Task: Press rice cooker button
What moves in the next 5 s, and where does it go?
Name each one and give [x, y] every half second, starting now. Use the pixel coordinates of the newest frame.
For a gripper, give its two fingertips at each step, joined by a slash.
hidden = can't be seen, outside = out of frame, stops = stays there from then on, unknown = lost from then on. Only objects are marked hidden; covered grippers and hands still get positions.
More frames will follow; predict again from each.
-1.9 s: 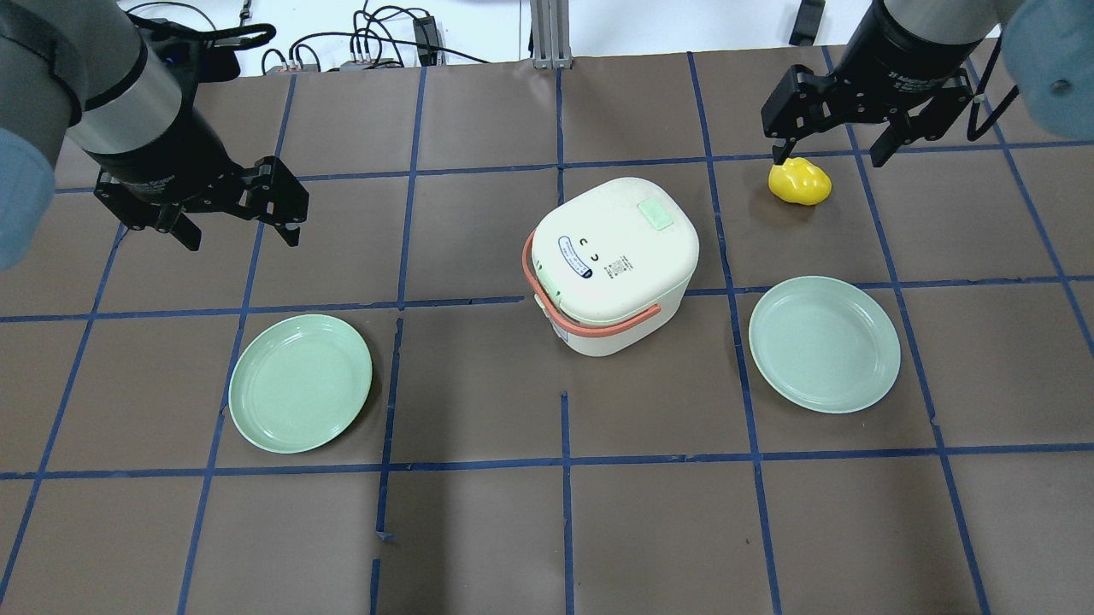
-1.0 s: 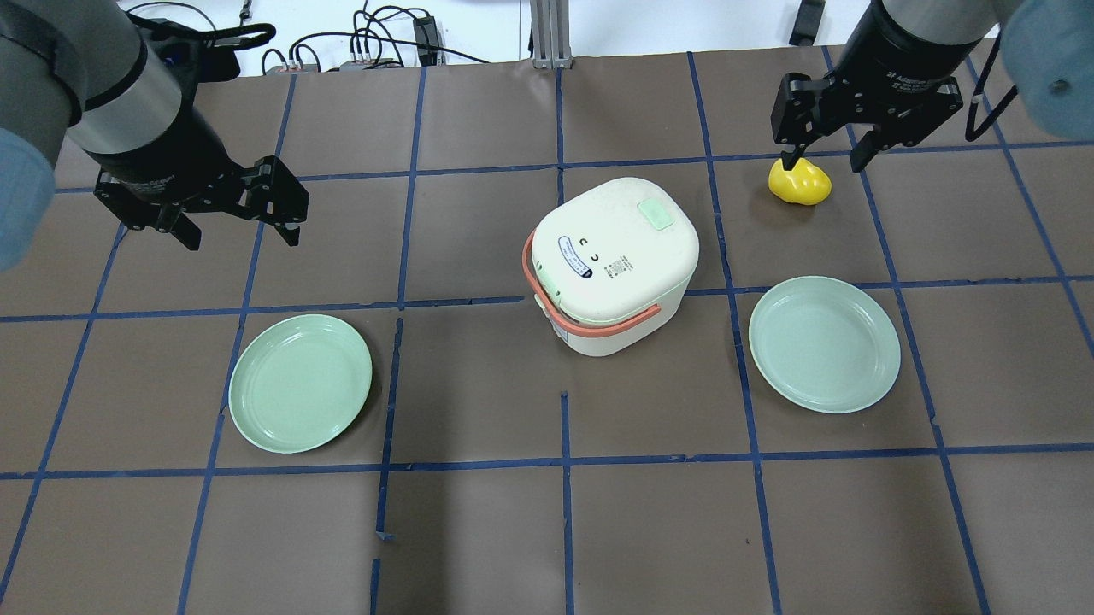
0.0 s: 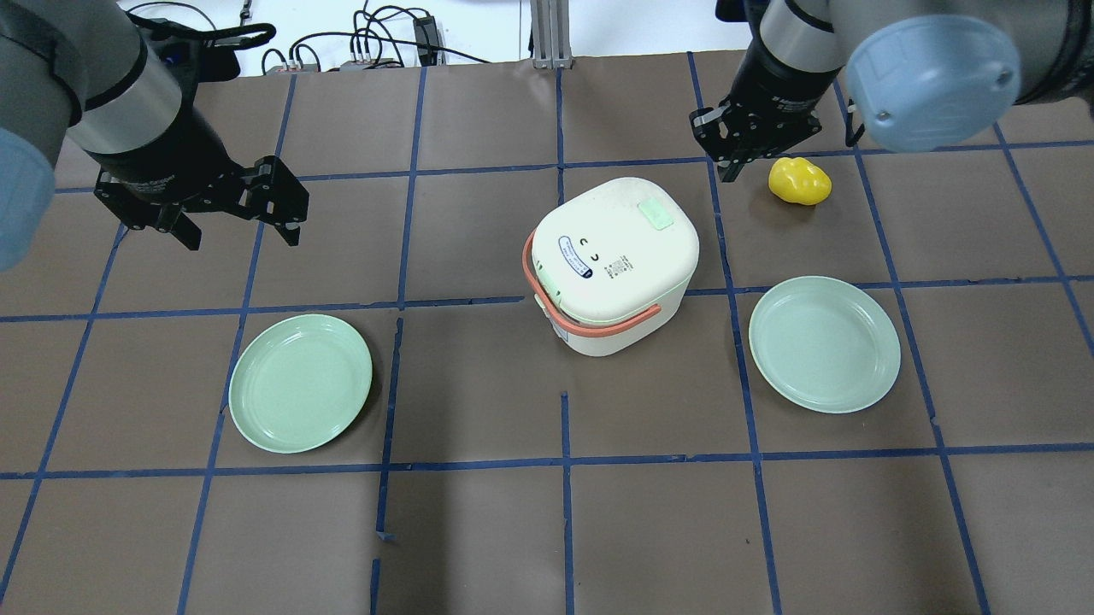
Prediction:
robot's right gripper: [724, 175]/[724, 175] [681, 175]/[682, 175] [657, 180]/[657, 180] [660, 199]/[660, 199] [659, 207]/[659, 207] stops

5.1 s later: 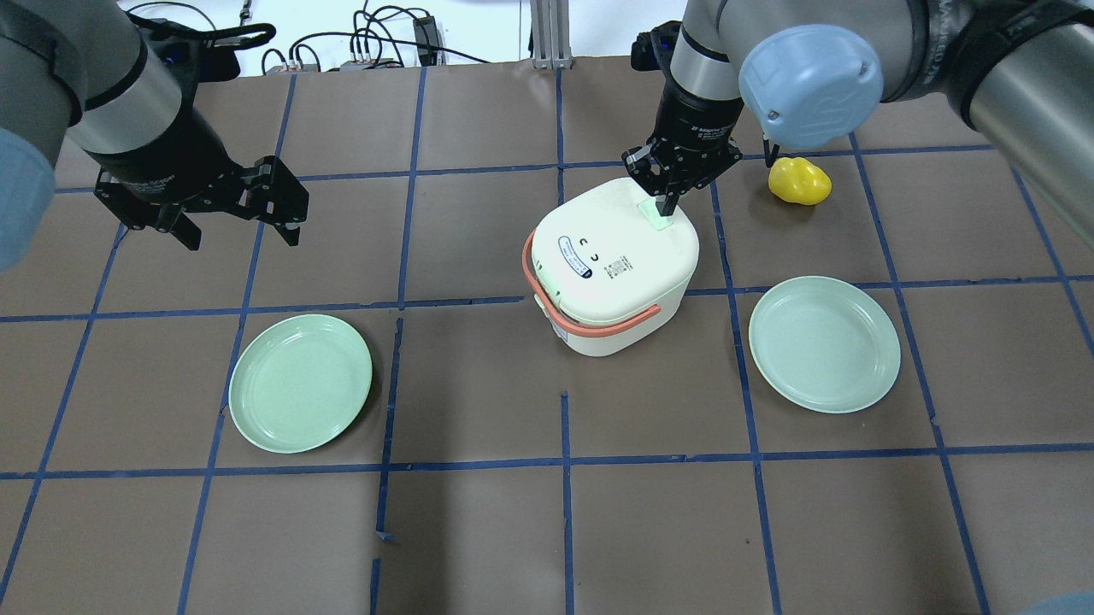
robot's right gripper: [663, 211]/[664, 211] [662, 213]/[662, 213] [658, 206]/[659, 206] [657, 200]/[657, 200] [656, 204]/[656, 203] [655, 205]/[656, 205] [655, 205]/[655, 205] [658, 201]/[658, 201] [664, 176]/[677, 174] [692, 121]/[767, 105] [730, 80]/[818, 68]

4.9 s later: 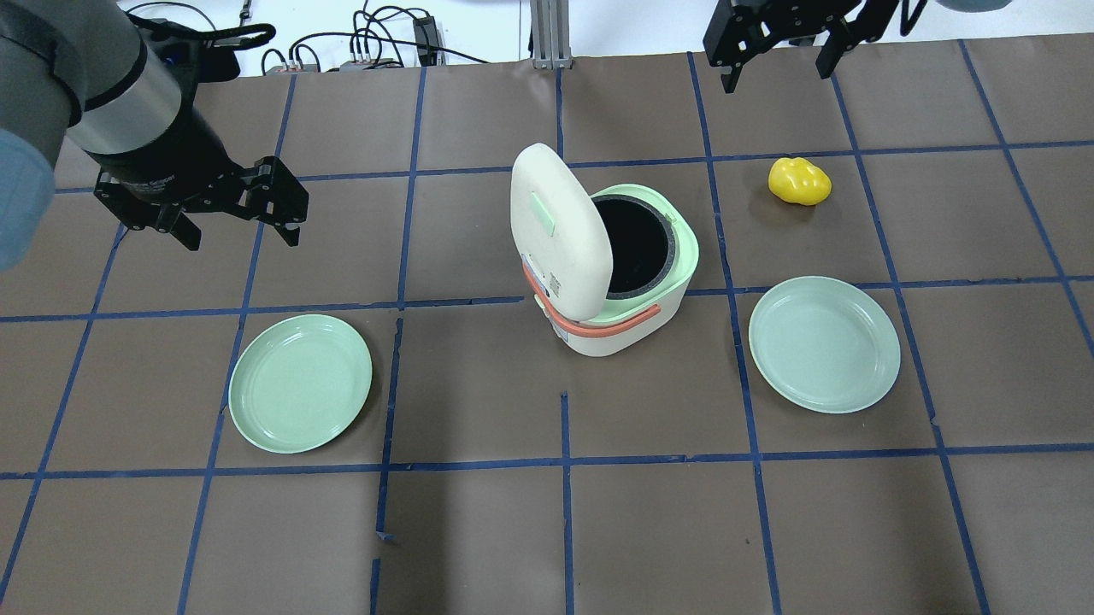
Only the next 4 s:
robot's right gripper: [728, 86]/[816, 73] [722, 75]/[811, 66] [725, 76]/[813, 66] [742, 122]/[833, 112] [765, 150]/[857, 140] [768, 156]/[860, 146] [769, 186]/[860, 177] stops

